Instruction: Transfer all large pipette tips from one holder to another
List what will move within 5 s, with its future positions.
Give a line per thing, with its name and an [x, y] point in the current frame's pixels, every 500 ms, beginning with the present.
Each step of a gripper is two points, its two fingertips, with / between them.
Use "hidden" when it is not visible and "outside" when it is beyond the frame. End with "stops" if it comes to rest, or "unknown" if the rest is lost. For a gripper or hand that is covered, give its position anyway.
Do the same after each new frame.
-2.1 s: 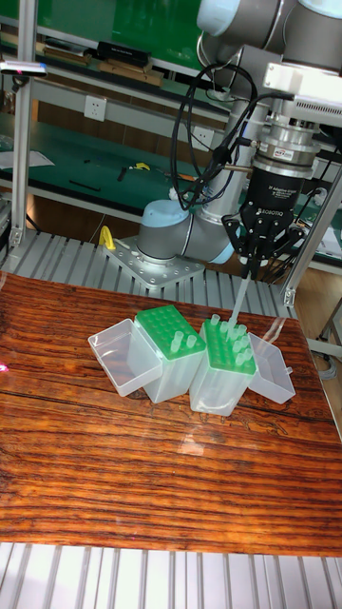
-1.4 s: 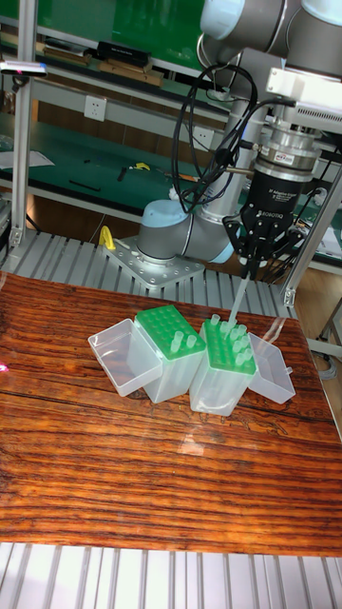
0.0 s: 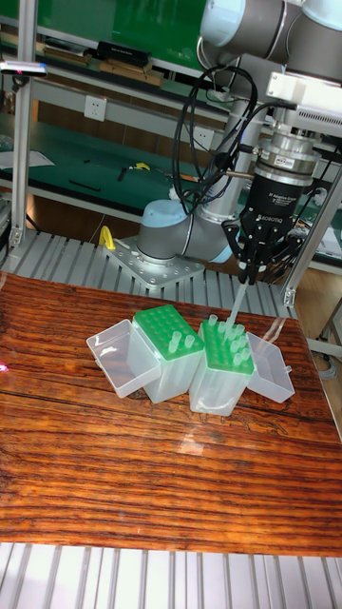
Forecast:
large translucent pipette tip: [236, 310] [231, 326] [224, 345] [220, 357] stops
black two-finger gripper: [242, 283]/[252, 284] [239, 286]/[251, 287] [236, 289]/[250, 291] [229, 293]/[243, 295] [216, 299]/[230, 301] [205, 319]/[218, 320] [194, 339]/[207, 338] [190, 344]/[203, 342] [188, 344]/[200, 342] stops

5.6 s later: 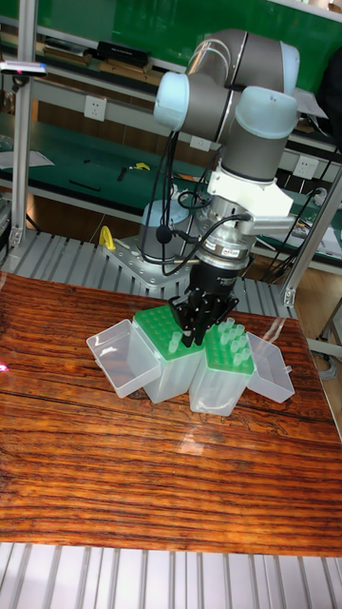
clear tip box with green rack: [149, 354] [150, 354] [151, 354] [152, 353] [152, 350] [153, 348] [153, 346] [154, 344] stops
large translucent pipette tip: [183, 359] [185, 358] [186, 356] [189, 350] [195, 335] [200, 322] [204, 310] [207, 298] [213, 294] [221, 301] [230, 309]
large translucent pipette tip: [168, 364] [168, 364] [168, 364] [169, 363] [171, 360] [173, 358] [176, 355] [178, 353] stops
black two-finger gripper: [188, 346]/[198, 345] [190, 344]/[200, 342] [193, 341]/[202, 340] [197, 333]/[205, 332] [204, 314]/[212, 314] [209, 299]/[217, 298] [212, 284]/[221, 284] [215, 271]/[224, 271] [220, 266]/[229, 266] [228, 274]/[238, 274] [237, 281]/[246, 282]

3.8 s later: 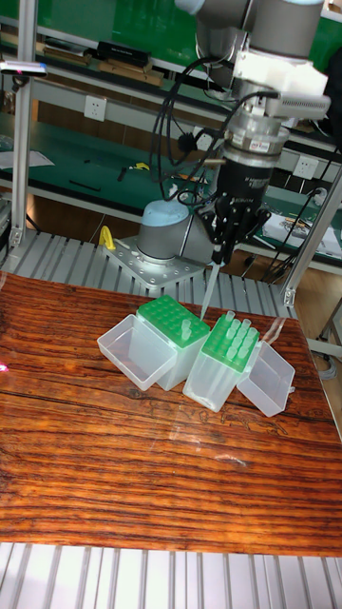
large translucent pipette tip: [209, 291] [218, 298] [227, 306] [235, 313] [234, 313] [233, 312] [233, 311] [233, 314] [231, 317] stops
black two-finger gripper: [217, 263]/[226, 263] [225, 271]/[234, 271] [233, 278]/[242, 278] [242, 286]/[251, 286] [240, 285]/[250, 285] [240, 283]/[249, 284] [240, 283]/[249, 284] [240, 286]/[250, 287] [239, 289]/[249, 290] stops

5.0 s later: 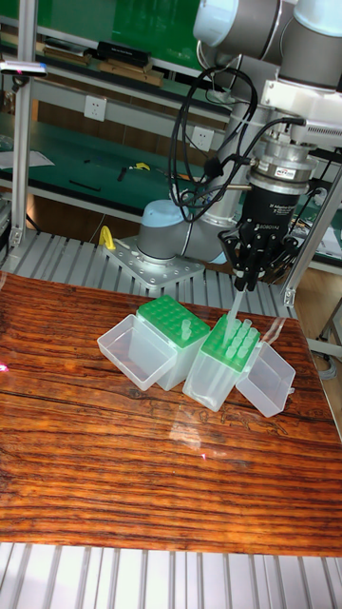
large translucent pipette tip: [232, 318] [227, 332] [222, 346] [217, 360] stops
black two-finger gripper: [240, 291]/[250, 291] [239, 291]/[251, 291] [239, 291]/[252, 291] [238, 291]/[252, 291] [212, 299]/[226, 299] [195, 311]/[209, 311] [184, 325]/[198, 325] [177, 333]/[192, 333] [179, 334]/[194, 334] stops

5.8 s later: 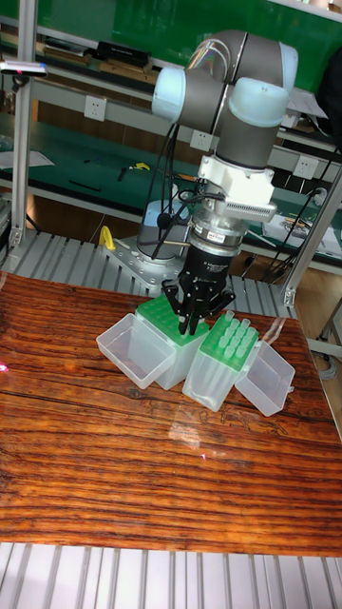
large translucent pipette tip: [178, 352] [183, 339] [189, 323] [194, 310] [204, 294] [215, 287] [226, 288] [232, 289] stops
black two-finger gripper: [182, 334]/[192, 334] [188, 319]/[198, 320] [196, 300]/[206, 302] [203, 285]/[213, 287] [213, 266]/[223, 268] [224, 258]/[234, 260] [235, 257]/[245, 260] [241, 257]/[251, 260] [240, 259]/[250, 262] stops

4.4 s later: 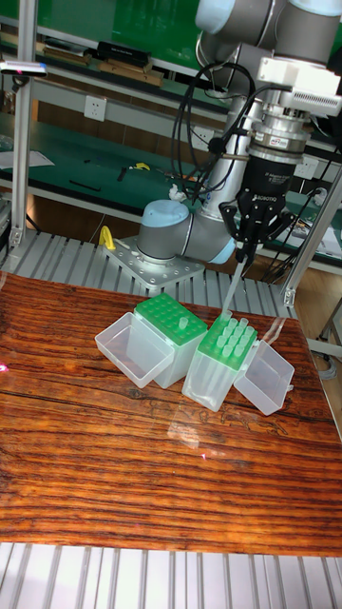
large translucent pipette tip: [232, 291] [232, 291] [233, 292] [231, 293] [228, 295] [224, 302] [219, 324] [213, 347] stops
black two-finger gripper: [239, 261]/[249, 264] [239, 261]/[249, 264] [239, 261]/[249, 264] [237, 263]/[246, 265] [233, 265]/[243, 268] [230, 268]/[240, 270] [228, 275]/[241, 277] [227, 281]/[242, 283] [223, 282]/[238, 283] [215, 282]/[229, 283] [197, 279]/[208, 280]

